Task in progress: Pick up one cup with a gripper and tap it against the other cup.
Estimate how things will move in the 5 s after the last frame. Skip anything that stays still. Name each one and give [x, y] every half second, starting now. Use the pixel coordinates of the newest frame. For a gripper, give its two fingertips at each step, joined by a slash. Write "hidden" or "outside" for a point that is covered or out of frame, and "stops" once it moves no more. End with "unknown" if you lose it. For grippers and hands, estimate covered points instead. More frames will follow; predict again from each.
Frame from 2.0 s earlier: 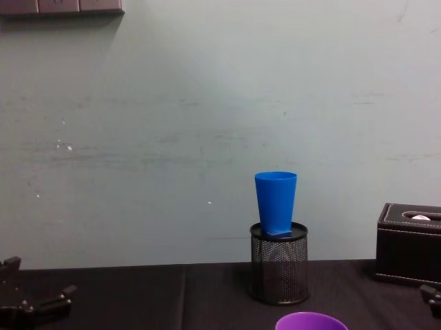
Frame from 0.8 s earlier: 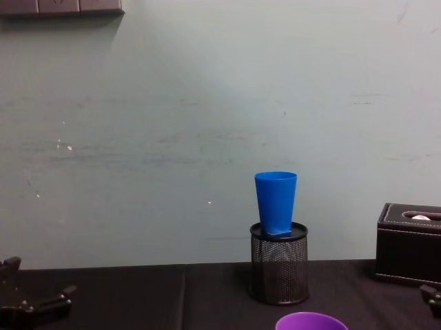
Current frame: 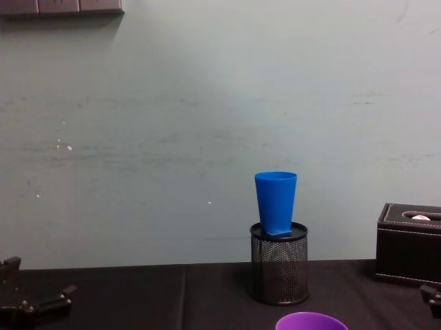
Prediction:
robot's right gripper: [425, 294]/outside [425, 294]/outside [425, 294]/outside [425, 294]/outside [423, 281]/outside outside outside outside outside outside outside/[326, 326]

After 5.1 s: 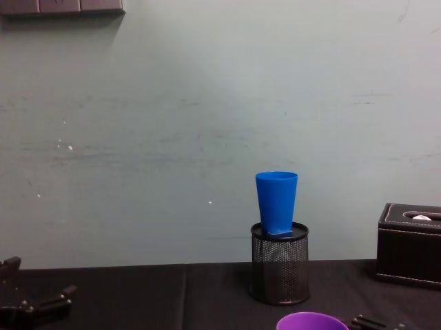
purple plastic cup: [311, 327] [311, 327] [310, 327] [310, 323] [311, 313] [311, 290] [305, 227] [306, 214] stops
robot's right gripper: outside/[326, 326] outside/[323, 324] outside/[323, 324] outside/[318, 328] outside/[318, 328] [294, 278]/[318, 261] [289, 202]/[312, 190] [291, 194]/[313, 181] stops

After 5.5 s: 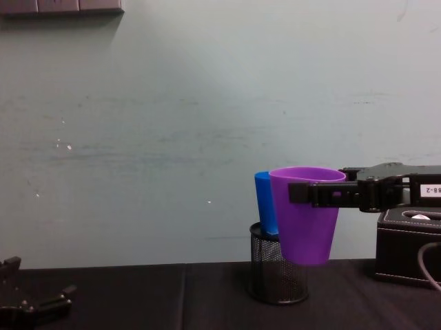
purple plastic cup: [307, 214] [307, 214] [307, 214] [303, 214] [299, 214] [295, 214] [290, 210] [288, 204] [290, 202] stops
robot's right gripper: [291, 193]/[313, 181] [291, 193]/[313, 181] [291, 193]/[313, 181] [291, 193]/[313, 181] [290, 197]/[312, 185] [279, 192]/[303, 184] [275, 194]/[300, 187] [274, 185]/[300, 180] stops

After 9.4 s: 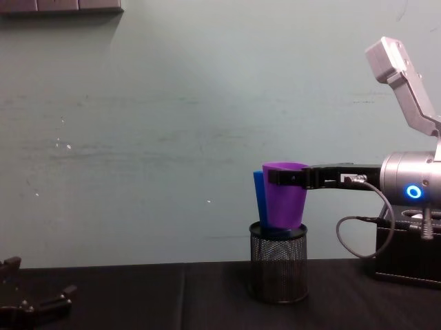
purple plastic cup: [285, 194] [285, 194] [285, 194] [287, 192] [290, 188] [300, 195] [304, 216] [313, 233] [308, 241] [305, 245] [305, 245]
robot's right gripper: [271, 177]/[297, 172] [271, 177]/[297, 173] [271, 177]/[297, 172] [270, 174]/[296, 170] [277, 168]/[302, 164] [285, 173]/[311, 169] [290, 194]/[314, 188] [297, 210]/[321, 201] [291, 221]/[315, 205] [288, 226]/[311, 210] [288, 226]/[311, 210]

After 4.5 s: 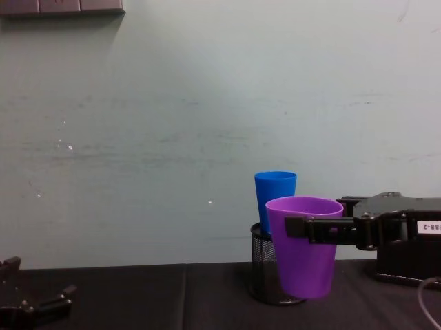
purple plastic cup: [305, 245] [305, 245] [305, 245] [305, 245] [305, 245] [307, 251] [311, 266] [325, 306] [327, 322] [326, 327] [324, 328]
robot's right gripper: [288, 226]/[311, 210] [288, 226]/[311, 210] [288, 226]/[312, 209] [289, 226]/[312, 209] [289, 226]/[312, 209] [289, 226]/[312, 209] [291, 240]/[314, 221] [310, 306]/[332, 278] outside/[332, 315] outside/[335, 327] outside

